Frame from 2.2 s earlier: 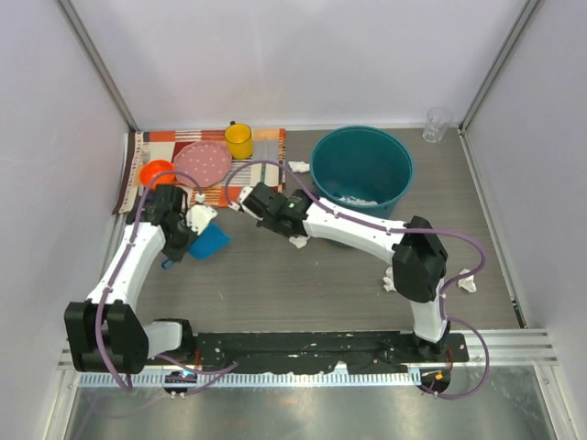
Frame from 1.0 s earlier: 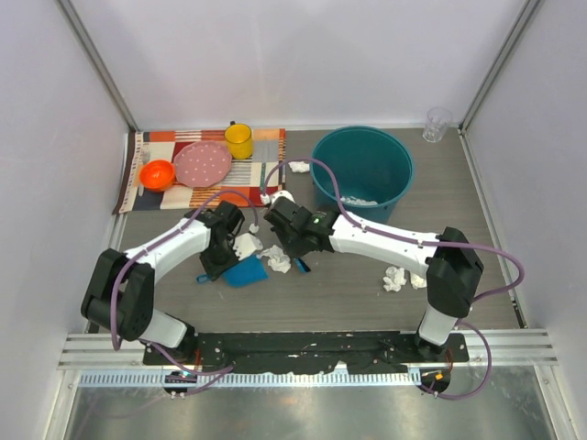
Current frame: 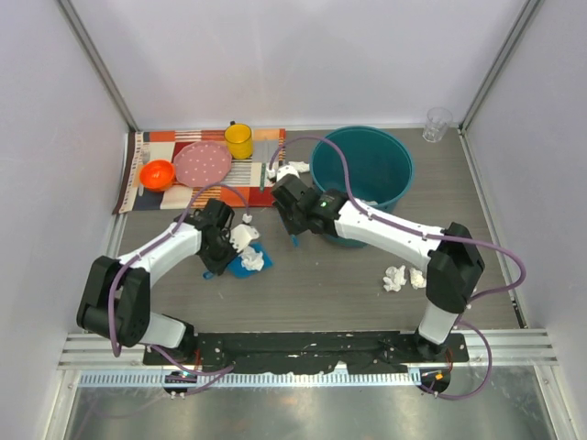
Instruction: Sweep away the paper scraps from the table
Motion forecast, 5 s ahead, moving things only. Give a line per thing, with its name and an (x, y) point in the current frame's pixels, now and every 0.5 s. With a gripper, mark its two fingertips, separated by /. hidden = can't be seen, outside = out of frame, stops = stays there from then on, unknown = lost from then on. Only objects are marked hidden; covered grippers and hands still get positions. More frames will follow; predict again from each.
blue dustpan: (245, 261) (246, 260) (246, 259) (246, 259) (246, 259) (246, 260) (248, 261) (249, 262) (252, 262) (257, 262) (263, 257)
blue hand brush: (293, 230) hidden hidden hidden hidden hidden hidden (305, 249) (287, 253) hidden hidden
teal bucket: (360, 184) (373, 178) (405, 173) stops
white paper scrap: (300, 167) (300, 167) (300, 167) (300, 167) (298, 188) hidden (288, 251) (284, 252) (268, 259) (266, 259) (275, 250)
robot's left gripper: (220, 270)/(221, 272) (221, 269)/(222, 270) (221, 268)/(222, 270) (221, 268)/(222, 269) (221, 268)/(222, 269) (220, 268)/(221, 270) (223, 268)/(224, 269) (223, 270)/(224, 271) (227, 270)/(227, 272) (233, 272)/(234, 273) (240, 269)/(241, 271)
robot's right gripper: (291, 224)/(293, 223) (318, 200)/(320, 199) (341, 191)/(343, 190) (321, 153)/(323, 152) (299, 167)/(300, 165) (302, 227)/(303, 224) (299, 224)/(300, 222) (314, 241)/(317, 239) (274, 247)/(276, 246) (276, 243)/(279, 241) (313, 212)/(315, 211)

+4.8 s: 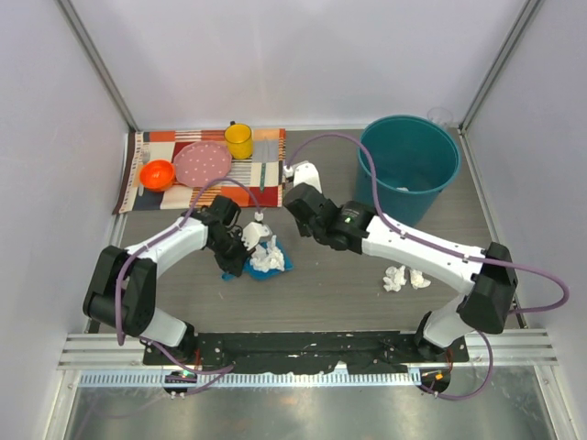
blue dustpan: (262, 261) (266, 246) (269, 231) (268, 218) (267, 210) (264, 206) (267, 183) (282, 152) (302, 139) (322, 129) (328, 126)
blue hand brush: hidden hidden hidden (352, 168) (318, 173) (315, 171) (328, 162) (346, 152) (377, 132) (405, 115) (407, 116)
teal bucket: (405, 173) (405, 173) (405, 173) (382, 174) (346, 175) (332, 179) stops
white paper scrap: (261, 259) (264, 244) (266, 229) (265, 218) (263, 211) (260, 207) (261, 186) (266, 162) hidden hidden (331, 168)
white paper scrap: (274, 255) (278, 240) (281, 225) (280, 214) (278, 206) (275, 202) (277, 183) (282, 161) hidden hidden (340, 165)
robot's left gripper: (239, 272)/(240, 273) (244, 252)/(245, 253) (244, 245)/(245, 246) (243, 235)/(244, 237) (240, 223)/(241, 225) (235, 228)/(236, 230) (235, 204)/(236, 206) (252, 163)/(253, 165) (276, 146)/(277, 148) (290, 146)/(290, 148) (298, 128)/(297, 130)
robot's right gripper: (305, 216)/(308, 215) (324, 156)/(327, 155) (387, 139)/(390, 139) (353, 170)/(355, 169) (322, 174)/(324, 173) (316, 173)/(318, 171) (332, 157)/(335, 156) (340, 156)/(343, 155) (388, 131)/(392, 131) (405, 123)/(409, 122) (408, 123)/(412, 122)

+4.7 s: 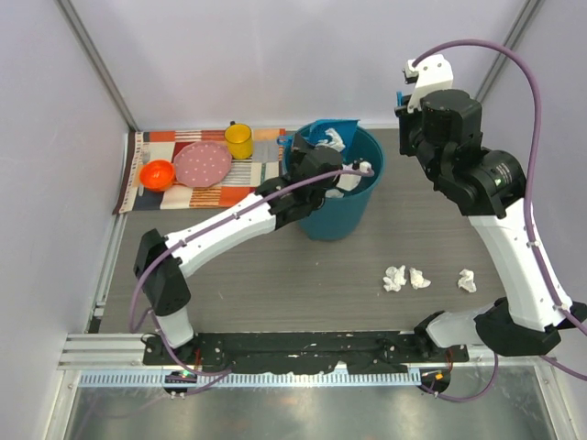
blue dustpan: (328, 136) (328, 117) (236, 129) (231, 215) (232, 224) (226, 212) (227, 210) (232, 218) (248, 255) (259, 300) (270, 306)
blue hand brush: (405, 115) (410, 117) (453, 179) hidden (458, 272) (416, 255) (396, 254) (367, 266) (351, 262) (370, 255) (349, 266)
teal bucket: (332, 179) (332, 179) (332, 179) (332, 179) (332, 179) (322, 176) (318, 175) stops
white paper scrap: (327, 145) (335, 191) (333, 192) (333, 192) (333, 192) (325, 190) stops
white paper scrap: (336, 139) (344, 189) (345, 191) (345, 191) (345, 191) (339, 188) stops
white paper scrap: (394, 279) (394, 279) (394, 279) (394, 279) (394, 279) (384, 279) (368, 285) (334, 297) (312, 304) stops
white paper scrap: (419, 279) (419, 279) (419, 279) (419, 279) (419, 279) (401, 273) (384, 277) (351, 289) (328, 297) stops
white paper scrap: (467, 280) (467, 280) (467, 280) (467, 280) (455, 280) (417, 273) (397, 279) (364, 293) (341, 284) (339, 270) (333, 270)
robot's left gripper: (297, 140)/(296, 142) (296, 120)/(296, 122) (211, 154)/(213, 156) (195, 245)/(196, 247) (203, 239)/(204, 241) (196, 232)/(197, 234) (194, 227)/(196, 228) (201, 229)/(202, 231) (215, 266)/(216, 267) (231, 296)/(231, 297) (243, 302)/(243, 304)
robot's right gripper: (405, 123)/(409, 122) (412, 125)/(415, 124) (448, 184)/(451, 184) (467, 242)/(470, 242) (454, 265)/(456, 264) (408, 248)/(410, 247) (392, 239)/(395, 238) (371, 261)/(374, 261) (352, 251)/(355, 251) (372, 248)/(375, 248) (353, 260)/(356, 260)

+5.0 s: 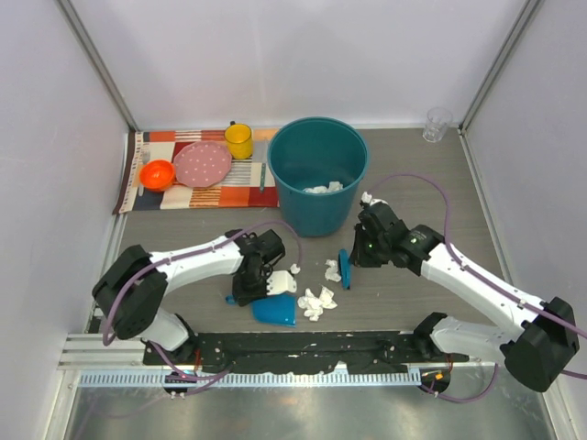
blue dustpan: (271, 306) (275, 299) (278, 283) (261, 264) (237, 200) (274, 135) (294, 100) (271, 102) (208, 141) (203, 183) (228, 246)
blue hand brush: (349, 267) (313, 290) (305, 279) (312, 264) (319, 270) (321, 272) (319, 274) (311, 283) (293, 318) (297, 300) (304, 283)
white paper scrap: (311, 305) (286, 323) (281, 324) (281, 324) (281, 324) (281, 324) (281, 324) (280, 323) (279, 321) hidden (296, 276)
white paper scrap: (327, 298) (298, 317) (296, 311) (296, 309) (296, 309) (296, 309) (296, 309) (296, 309) hidden (316, 281) hidden
white paper scrap: (333, 270) (288, 288) (275, 282) (254, 261) (228, 204) hidden (336, 150) hidden hidden hidden hidden
robot's left gripper: (244, 302)/(244, 304) (255, 299)/(255, 301) (251, 291)/(252, 292) (233, 275)/(233, 276) (202, 219)/(203, 221) (241, 130)/(242, 132) (264, 114)/(265, 116) (248, 98)/(249, 101) (151, 159)/(154, 160) (180, 206)/(182, 208) (200, 272)/(201, 273)
robot's right gripper: (352, 261)/(355, 261) (311, 285)/(313, 285) (308, 268)/(311, 267) (317, 258)/(320, 257) (325, 266)/(327, 266) (327, 269)/(330, 269) (323, 272)/(326, 271) (319, 269)/(322, 268) (279, 324)/(280, 321) (297, 291)/(299, 289) (308, 275)/(309, 273)

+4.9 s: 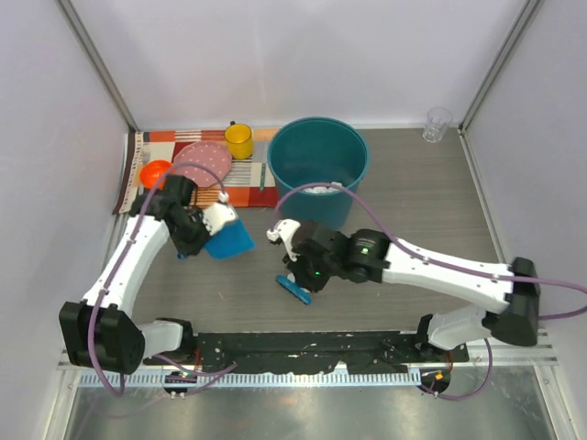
blue dustpan: (224, 238) (243, 268) (256, 284) (260, 277) (254, 256) (244, 213) (234, 168) (268, 135) (297, 130) (292, 122) (224, 151)
blue hand brush: (297, 285) (325, 275) (321, 271) (293, 268) (312, 252) (318, 249) (316, 255) (314, 258) (314, 259) (314, 259) (301, 262)
white paper scrap: (295, 276) (298, 278) (284, 281) (254, 281) (247, 261) (239, 219) (229, 174) (262, 148) (302, 169) (316, 190) (316, 191)
white paper scrap: hidden hidden (297, 282) (266, 280) (261, 258) (252, 215) (241, 170) (273, 144) hidden hidden hidden
robot's left gripper: (196, 250)/(197, 252) (216, 280)/(216, 282) (231, 284)/(232, 286) (235, 289)/(236, 291) (239, 282)/(240, 284) (220, 234)/(221, 236) (209, 186)/(210, 187) (228, 144)/(229, 145) (263, 146)/(263, 148) (260, 126)/(260, 128) (176, 146)/(178, 147)
robot's right gripper: (300, 282)/(301, 280) (341, 266)/(344, 265) (314, 265)/(316, 264) (289, 261)/(291, 260) (322, 241)/(325, 240) (322, 249)/(324, 248) (320, 256)/(322, 255) (318, 257)/(320, 256) (318, 258)/(320, 258) (318, 258)/(320, 258) (309, 262)/(311, 261)

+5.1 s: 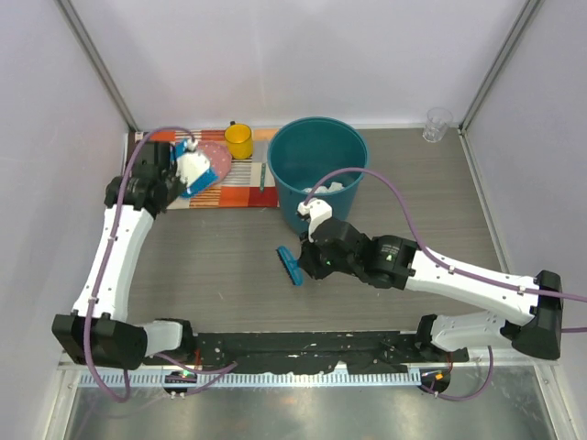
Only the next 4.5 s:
blue dustpan: (192, 171) (207, 240) (215, 263) stops
blue hand brush: (294, 264) (288, 260) (284, 257) (263, 249) (236, 254) (236, 261) (238, 263) stops
robot's left gripper: (159, 193)/(161, 195) (182, 275)/(183, 277) (190, 276)/(191, 278) (184, 264)/(196, 287) (149, 238)/(176, 254) (150, 245)/(177, 259) (153, 244)/(180, 257) (160, 238)/(187, 248) (160, 224)/(191, 227) (155, 224)/(185, 219)
robot's right gripper: (301, 262)/(303, 261) (292, 258)/(294, 256) (292, 257)/(294, 255) (273, 252)/(276, 251) (243, 263)/(244, 261) (241, 273)/(240, 267) (240, 295)/(235, 271) (240, 299)/(244, 266) (321, 243)/(347, 228) (395, 212)/(423, 221)

